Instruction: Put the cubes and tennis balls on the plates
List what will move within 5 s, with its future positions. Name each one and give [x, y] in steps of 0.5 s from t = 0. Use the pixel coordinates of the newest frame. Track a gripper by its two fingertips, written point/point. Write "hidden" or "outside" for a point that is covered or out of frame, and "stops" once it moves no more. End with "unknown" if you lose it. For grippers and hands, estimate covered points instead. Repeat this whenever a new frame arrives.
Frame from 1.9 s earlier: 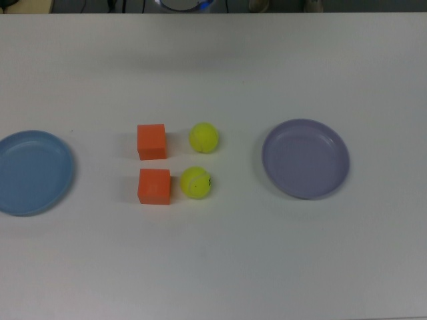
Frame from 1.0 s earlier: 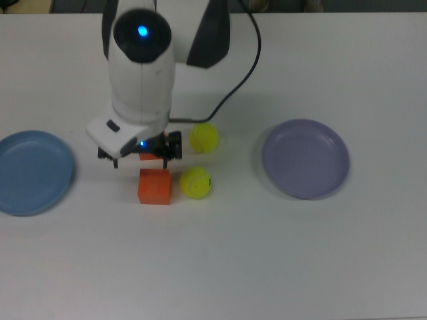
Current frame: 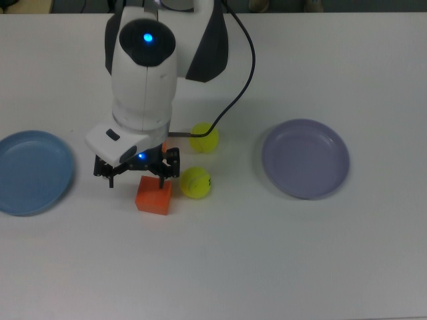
orange cube: [154, 195] [154, 195] [156, 197] [144, 200] [129, 204] [126, 205] [126, 205] [124, 206] [104, 200] [55, 177] [36, 165]
yellow tennis ball: [195, 183] [195, 183] [204, 181] stops
gripper: [109, 183]/[154, 185] [129, 187]/[171, 187] [137, 191]/[171, 190] [142, 192]/[159, 192] [125, 190]/[147, 191] [96, 181]/[140, 184] [94, 184]/[137, 188] [96, 195]/[137, 197] [98, 199]/[128, 201] [26, 159]/[57, 167] [9, 145]/[49, 160]

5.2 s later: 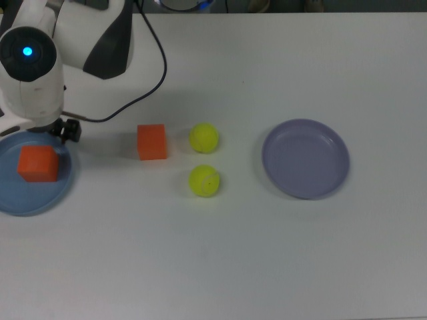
orange cube: [152, 142] [152, 142] [152, 142] [148, 143] [132, 151] [75, 174] [18, 183] stops
gripper: [15, 125]/[59, 138] [104, 127]/[148, 130] [121, 139]/[160, 138] [121, 144]/[159, 142] [124, 150]/[151, 150] [40, 172]/[71, 178] [1, 174]/[31, 182] outside/[42, 174] [106, 173]/[153, 179] [178, 178]/[219, 176] [183, 184]/[221, 180]

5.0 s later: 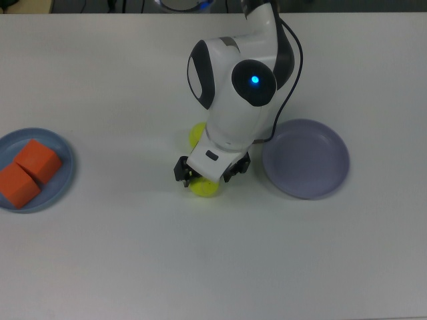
yellow tennis ball: [204, 181] [228, 180] [287, 162] [300, 158] [296, 161] [293, 161] [293, 161] [293, 161] [305, 170] [320, 179] [323, 178]
yellow tennis ball: [204, 138] [204, 138] [204, 138] [204, 138] [204, 138] [204, 138] [204, 138] [242, 136] [283, 138] [300, 144] [302, 143]
gripper: [183, 184]/[221, 180] [206, 185]/[233, 181] [280, 165]/[306, 158] [284, 161]/[317, 152] [250, 125]/[283, 119] [194, 132]/[228, 129] [183, 134]/[213, 130] [219, 135]/[243, 130] [274, 144]/[297, 138] [285, 138]/[317, 130] [209, 89]/[257, 93]

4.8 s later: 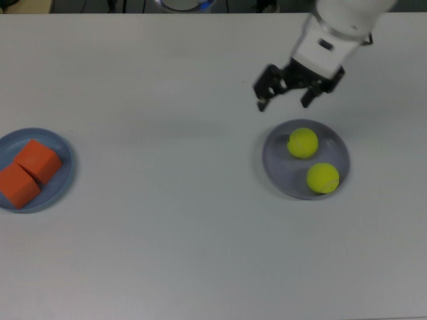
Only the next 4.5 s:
gripper: [257, 108]/[298, 106] [120, 41]/[175, 50] outside/[85, 6] outside outside outside outside outside outside outside

